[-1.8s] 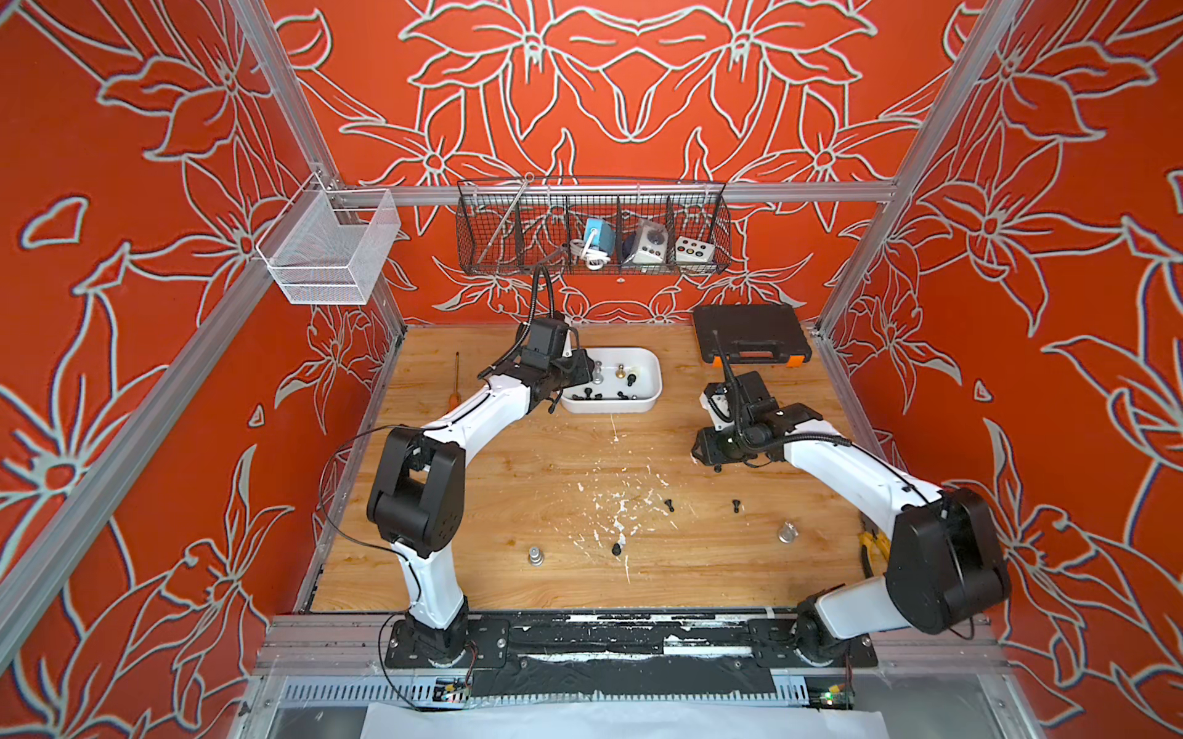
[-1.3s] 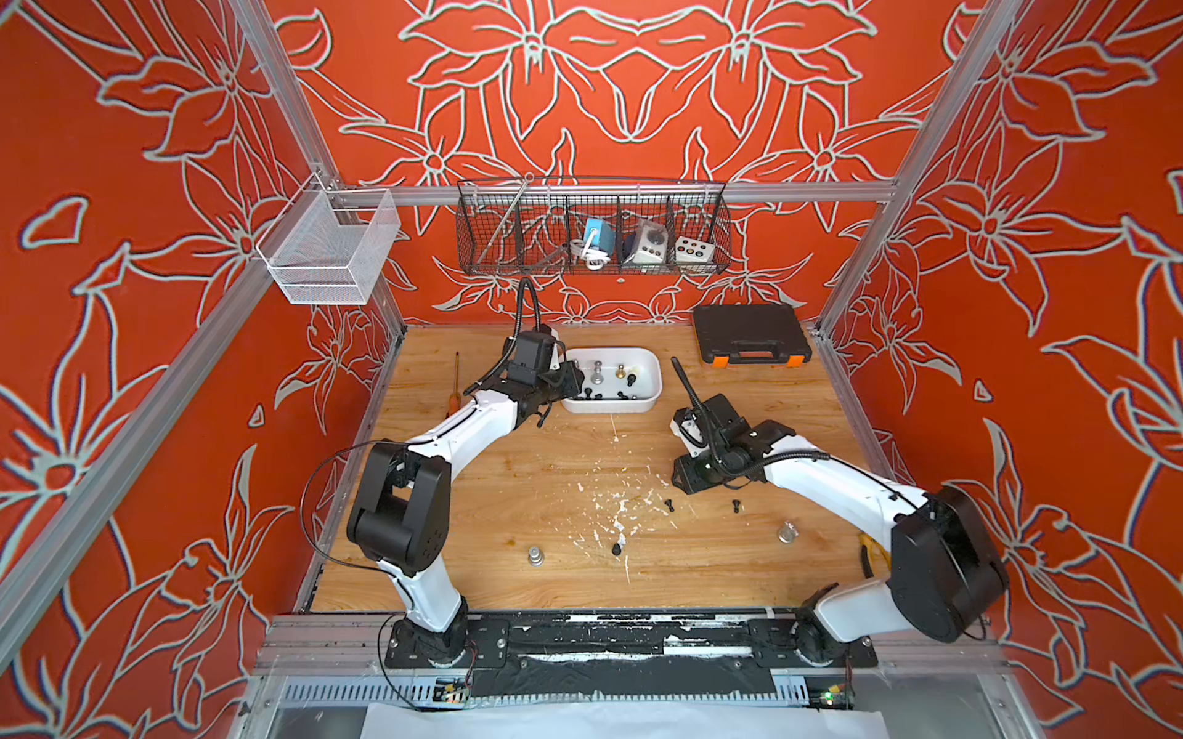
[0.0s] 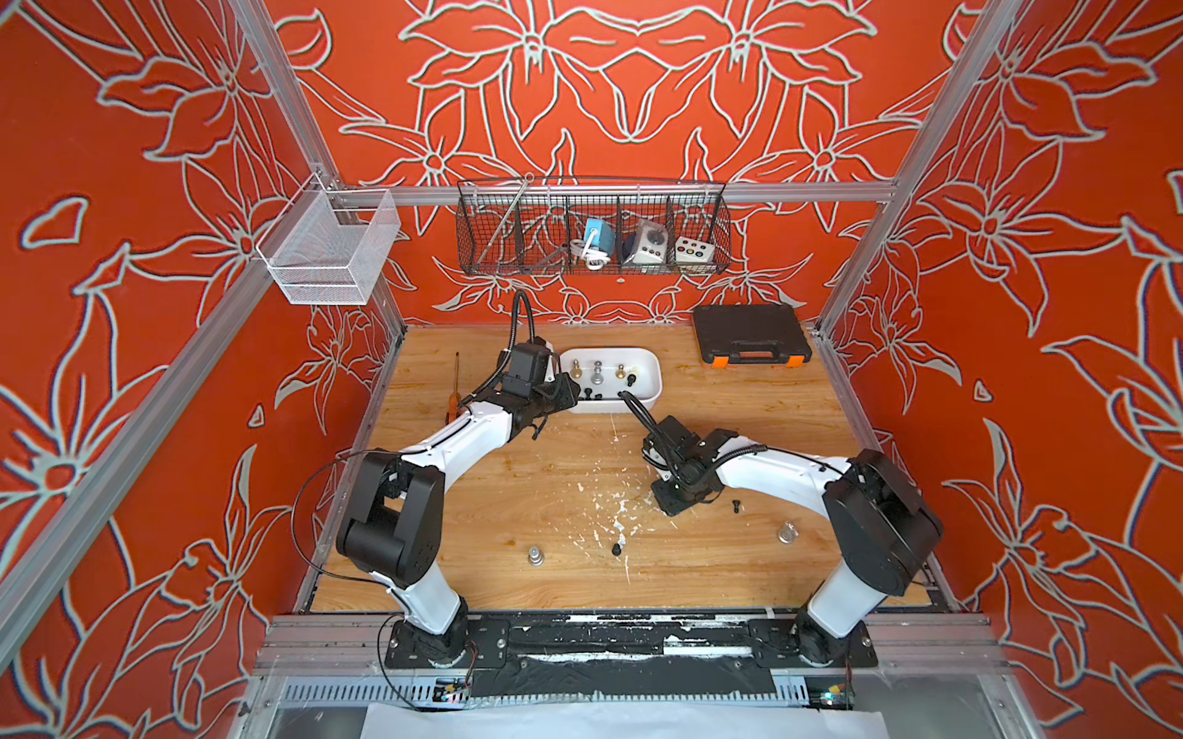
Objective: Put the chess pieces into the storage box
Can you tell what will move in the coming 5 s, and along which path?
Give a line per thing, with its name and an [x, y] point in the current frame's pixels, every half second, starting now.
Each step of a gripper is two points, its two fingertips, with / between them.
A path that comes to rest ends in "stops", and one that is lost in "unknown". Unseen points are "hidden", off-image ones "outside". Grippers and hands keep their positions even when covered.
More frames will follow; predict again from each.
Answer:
robot's left gripper: [569, 391]/[579, 388] [569, 391]/[579, 388] [569, 391]/[579, 388] [567, 393]/[578, 389] [562, 393]/[572, 389] [557, 401]/[567, 397] [554, 408]/[564, 405] [553, 410]/[564, 406] [553, 410]/[564, 406] [548, 417]/[560, 414] [524, 447]/[538, 444]
robot's right gripper: [662, 507]/[674, 501] [663, 508]/[670, 504] [664, 507]/[670, 504] [656, 498]/[661, 495] [633, 431]/[639, 430] [632, 387]/[637, 387] [625, 373]/[630, 373] [621, 372]/[628, 372] [617, 372]/[629, 373] [620, 375]/[633, 375] [641, 394]/[656, 393]

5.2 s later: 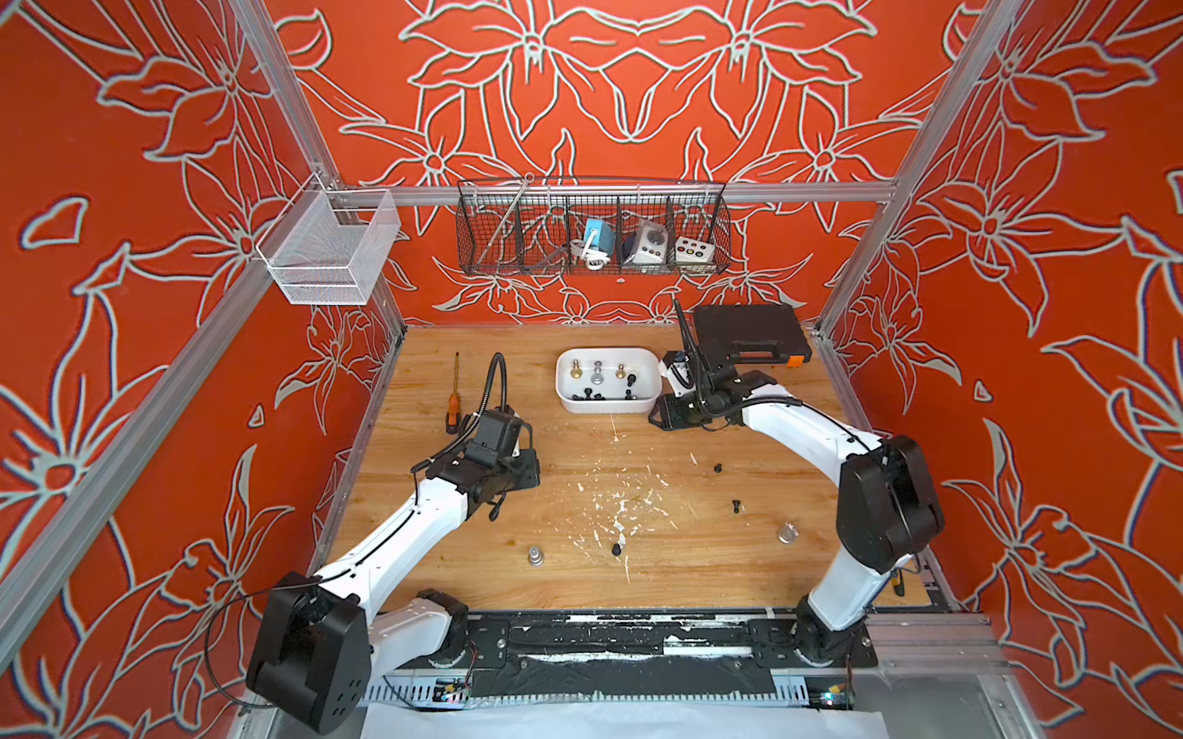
silver chess piece: [534, 554] [534, 554] [534, 554] hidden hidden hidden hidden hidden hidden hidden [608, 386]
robot's left gripper: [522, 468]/[537, 466] [530, 510]/[545, 508] [528, 541]/[545, 539] [529, 549]/[546, 548] [531, 550]/[544, 549] [537, 551]/[544, 550] [557, 516]/[563, 516] [591, 412]/[596, 412] [606, 366]/[611, 365] stops
robot's right gripper: [649, 419]/[665, 417] [659, 433]/[675, 431] [657, 435]/[673, 434] [655, 436]/[670, 435] [654, 436]/[668, 435] [653, 437]/[668, 437] [655, 438]/[670, 438] [667, 440]/[683, 440] [673, 443]/[689, 444] stops

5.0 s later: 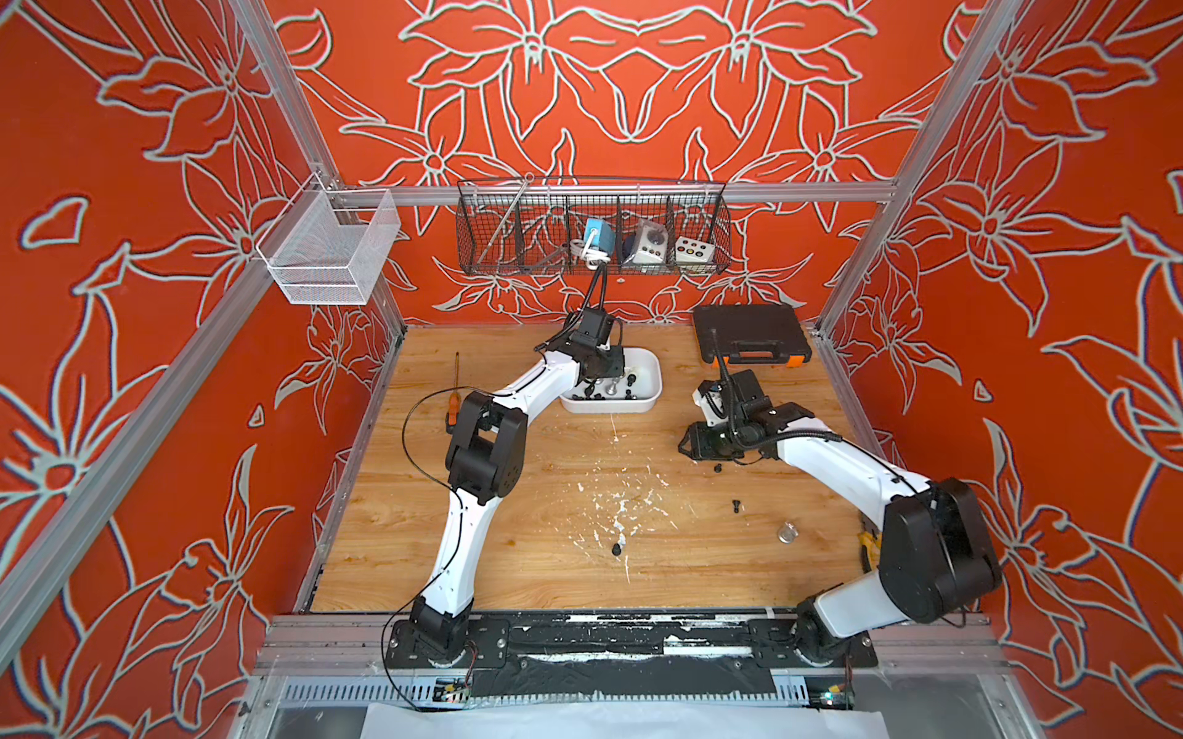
robot's left gripper: [609, 362]/[619, 362] [609, 365]/[619, 365] [605, 350]/[615, 349] [589, 355]/[600, 354] [578, 370]/[589, 368] [576, 374]/[587, 372] [575, 377]/[586, 375] [575, 377]/[586, 375] [575, 377]/[586, 375] [572, 374]/[583, 372] [561, 389]/[573, 388]
robot's right gripper: [680, 449]/[696, 449] [680, 448]/[696, 449] [681, 449]/[697, 450] [705, 464]/[723, 464] [731, 495]/[748, 495] [731, 498]/[744, 499] [733, 504]/[743, 504] [734, 503]/[741, 504] [730, 488]/[737, 488] [697, 409]/[704, 409] [639, 369]/[645, 368]

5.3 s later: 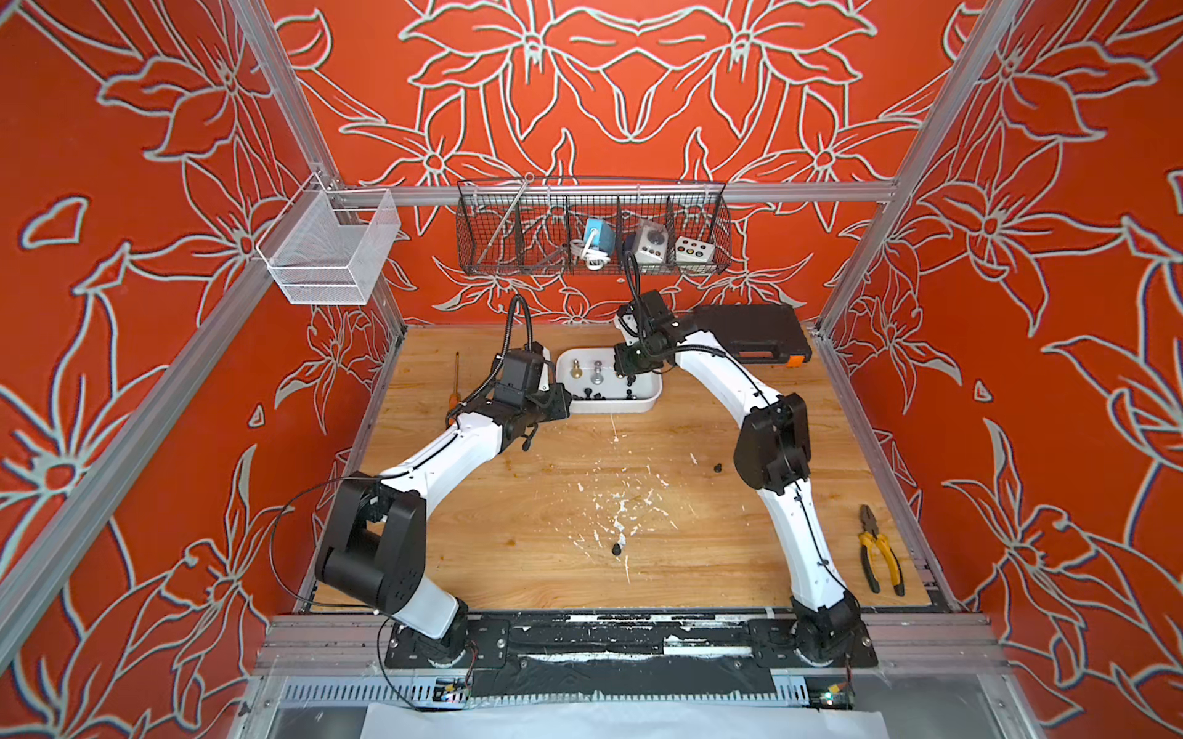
robot's left gripper: [559, 399]/[570, 397] [557, 412]/[569, 410] [555, 419]/[567, 417] [560, 429]/[574, 429] [584, 445]/[597, 452] [611, 482]/[618, 500] [623, 525]/[620, 550] [623, 534]/[619, 558] [622, 540]/[618, 559] [620, 543]/[619, 555] [624, 537]/[623, 543]
robot's right gripper: [616, 367]/[622, 367] [610, 372]/[615, 371] [606, 376]/[618, 374] [616, 363]/[630, 362] [659, 405]/[674, 403] [710, 447]/[729, 448] [721, 450]/[741, 453] [720, 454]/[740, 457] stops

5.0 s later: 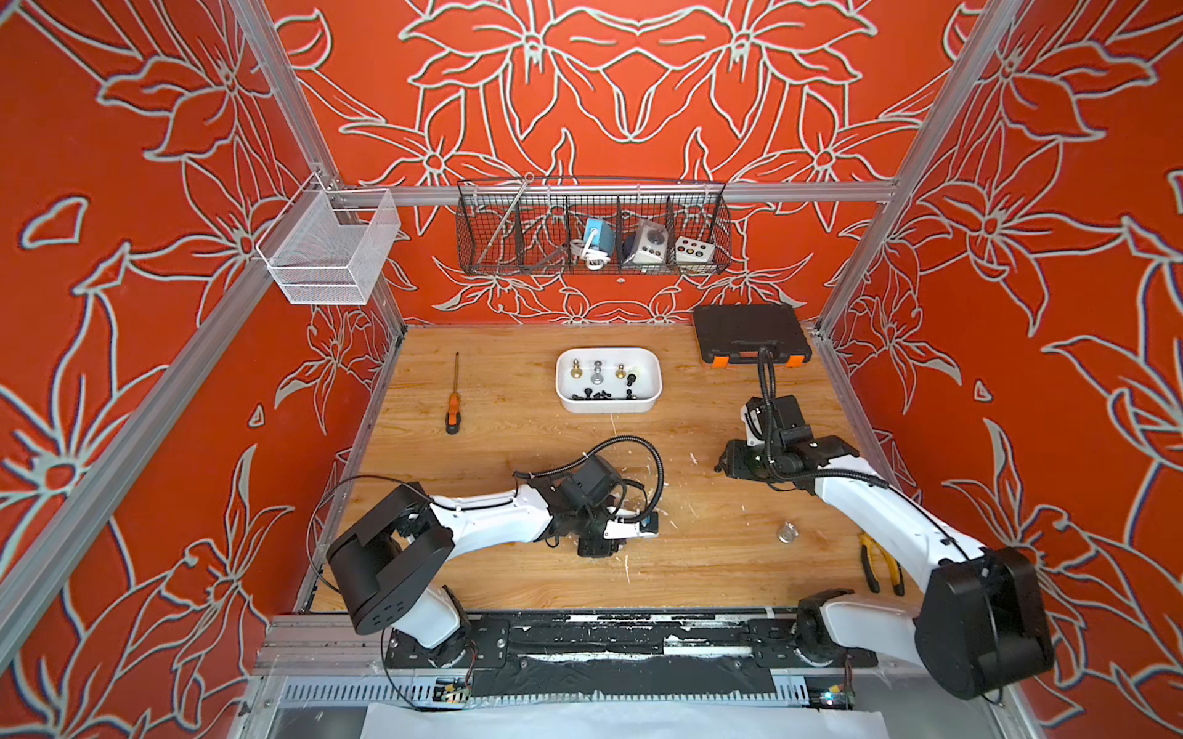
robot's left gripper: [624, 537]/[624, 543] [642, 458]/[643, 463] [634, 382]/[638, 385] [621, 371]/[625, 373] [614, 370]/[623, 374] [616, 369]/[624, 374] [611, 371]/[620, 377] [608, 387]/[618, 392] stops
robot's right gripper: [721, 461]/[741, 464] [723, 462]/[743, 465] [724, 462]/[745, 466] [732, 464]/[753, 467] [736, 466]/[757, 469] [738, 467]/[759, 470] [763, 485]/[787, 491] [776, 500]/[801, 508] [778, 517]/[803, 527] [777, 521]/[798, 530] [778, 522]/[790, 528]

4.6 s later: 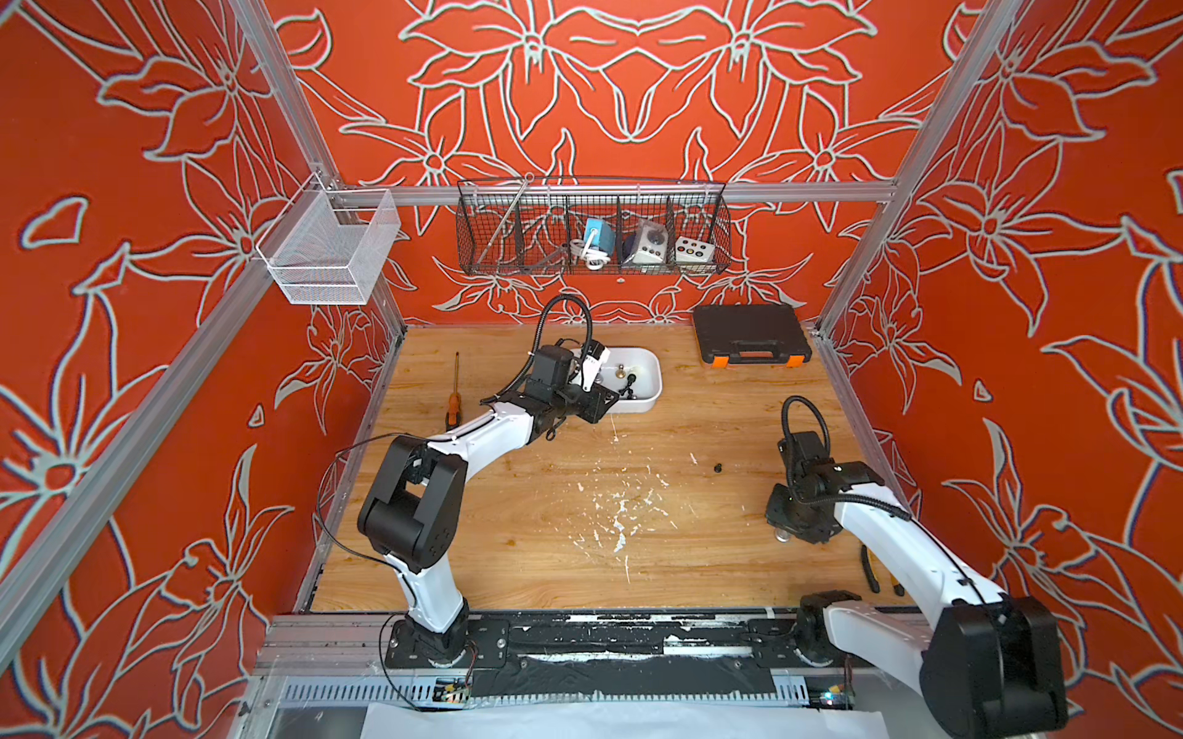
silver chess piece: [784, 532] [780, 532] [776, 521] [749, 453] [681, 387] [619, 371] [615, 376] [610, 381] [610, 381] [610, 381] hidden
robot's left gripper: [608, 392]/[618, 397] [608, 393]/[618, 398] [608, 394]/[618, 398] [606, 395]/[616, 399] [587, 398]/[597, 402] [574, 406]/[585, 410] [573, 409]/[584, 413] [572, 409]/[584, 414] [574, 412]/[586, 419] [611, 428]/[621, 440] [670, 444]/[677, 459]
robot's right gripper: [777, 521]/[796, 530] [779, 523]/[789, 527] [781, 526]/[787, 529] [758, 458]/[763, 460] [681, 370]/[686, 371] [624, 366]/[628, 367] [614, 363]/[623, 366] [615, 361]/[626, 365] [624, 352]/[637, 354] [696, 384]/[712, 388] [762, 444]/[782, 453]

